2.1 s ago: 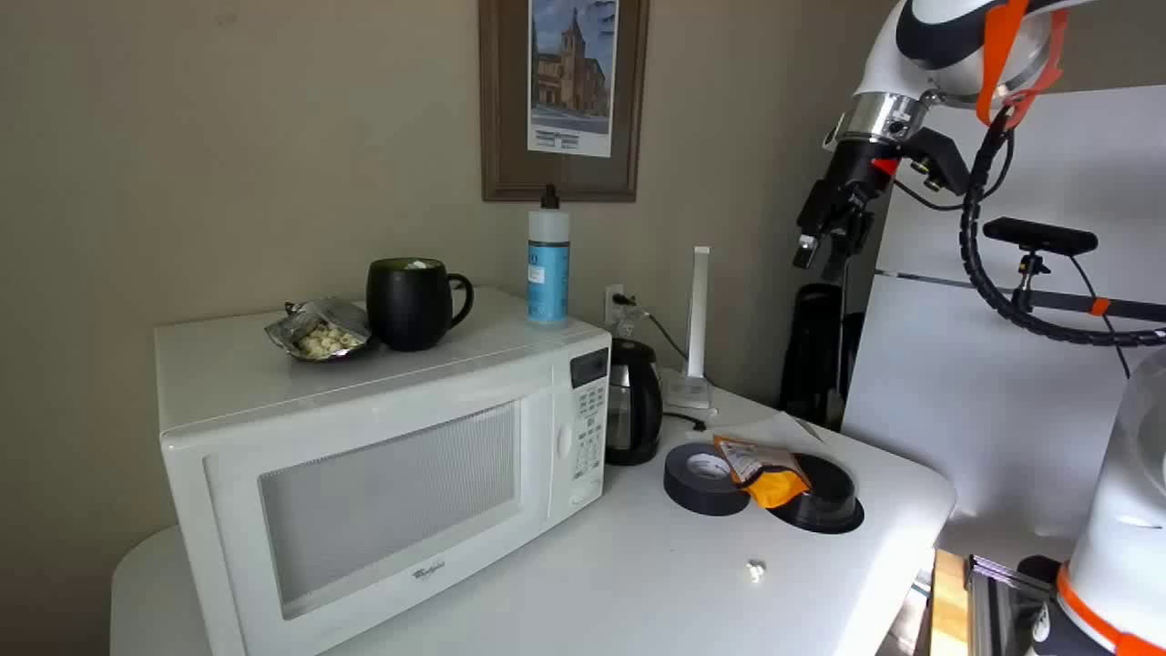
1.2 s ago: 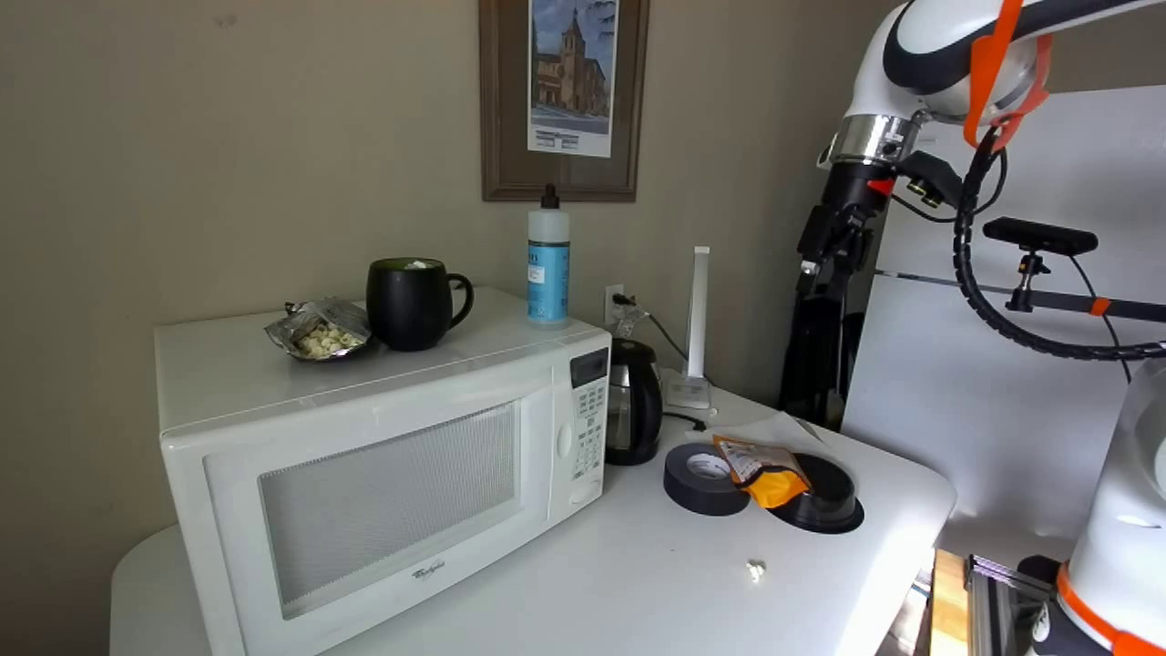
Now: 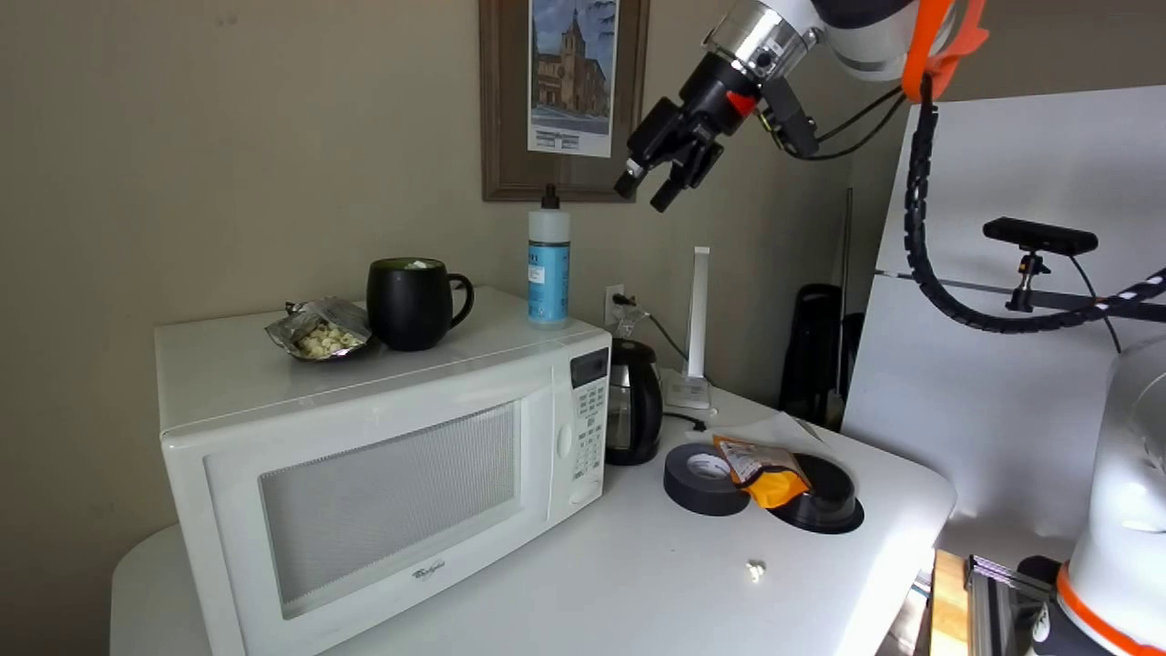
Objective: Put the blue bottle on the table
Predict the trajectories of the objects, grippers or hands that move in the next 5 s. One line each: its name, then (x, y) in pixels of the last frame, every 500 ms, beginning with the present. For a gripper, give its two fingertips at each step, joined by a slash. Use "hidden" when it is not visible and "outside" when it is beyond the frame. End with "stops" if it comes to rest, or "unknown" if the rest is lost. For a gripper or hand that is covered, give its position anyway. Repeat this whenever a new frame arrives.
blue-labelled bottle: (548, 262) (548, 262) (548, 262) (548, 262) (548, 262) (548, 262) (548, 261) (608, 234) (689, 199) (741, 232) (783, 289)
gripper: (654, 209)/(622, 197) (634, 194)/(600, 181) (634, 189)/(598, 175) (599, 200)/(564, 205) (572, 202)/(535, 200) (571, 211)/(534, 209) (563, 226)/(536, 225) (578, 170)/(552, 167) (703, 137)/(676, 136) (777, 224)/(747, 226) (805, 265)/(772, 267)

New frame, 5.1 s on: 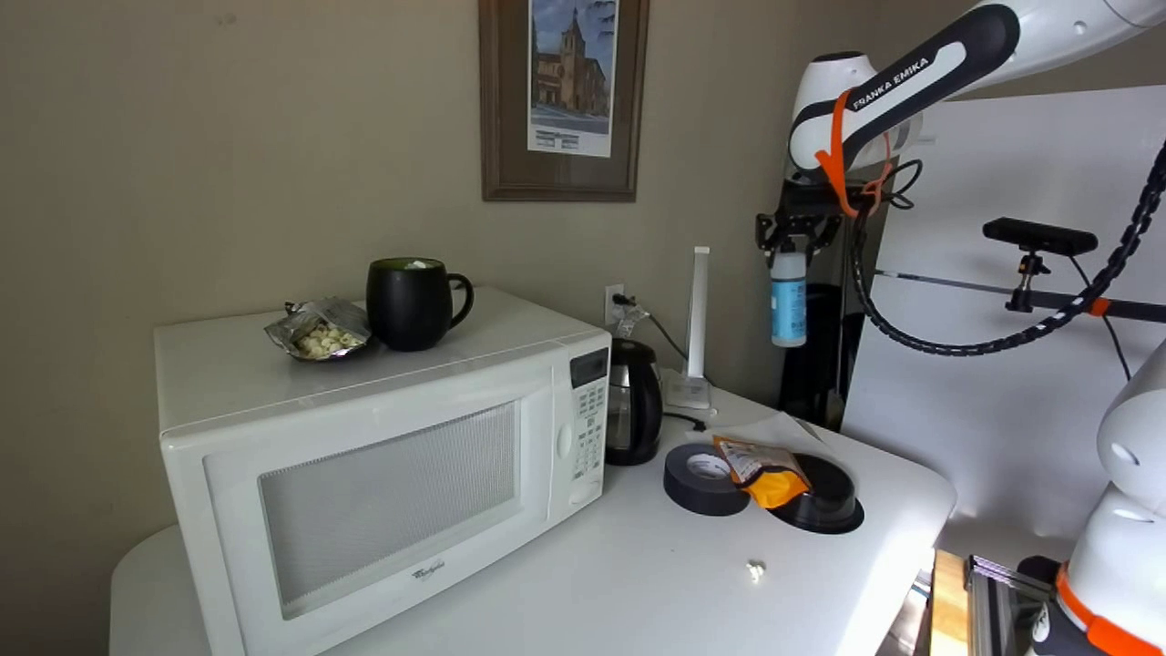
blue-labelled bottle: (789, 297) (796, 323) (804, 349) (810, 372) (795, 357) (781, 341) (765, 338) (756, 348) (755, 362) (748, 369) (743, 371)
gripper: (805, 265)/(772, 267) (807, 275)/(776, 278) (816, 316)/(786, 320) (816, 342)/(789, 348) (806, 329)/(781, 334) (790, 310)/(766, 313) (784, 306)/(761, 308) (771, 334)/(747, 334) (770, 345)/(746, 346) (762, 348)/(739, 348) (759, 348)/(736, 348)

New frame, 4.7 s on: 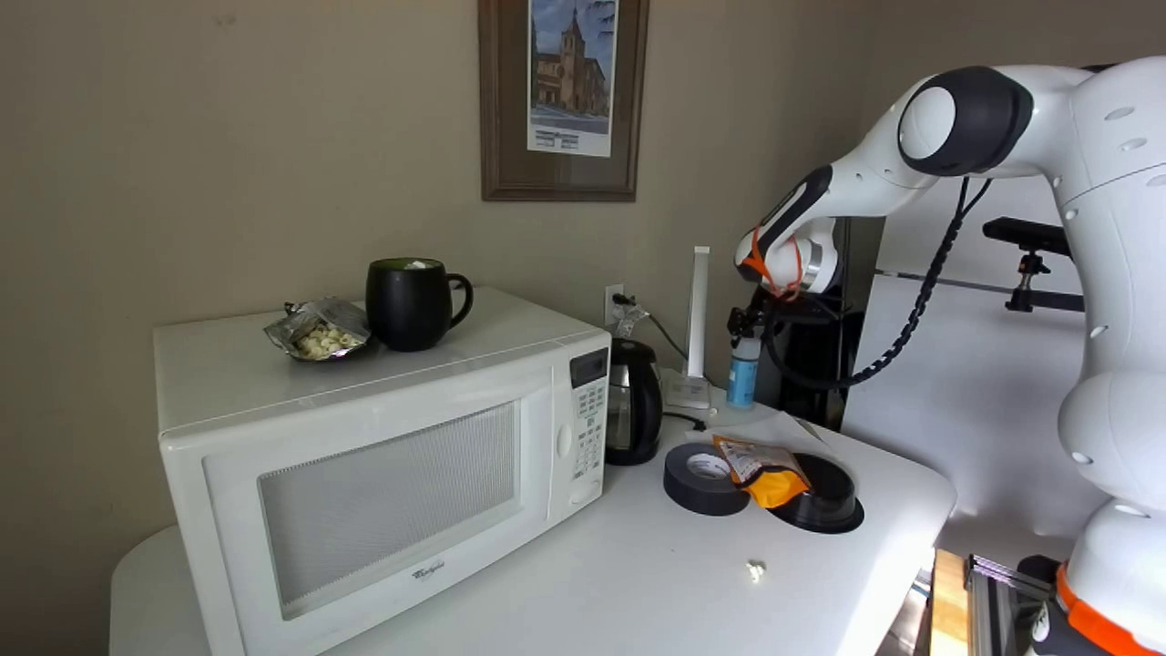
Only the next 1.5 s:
gripper: (759, 349)/(735, 349) (763, 349)/(736, 348) (769, 346)/(737, 345) (776, 321)/(747, 322)

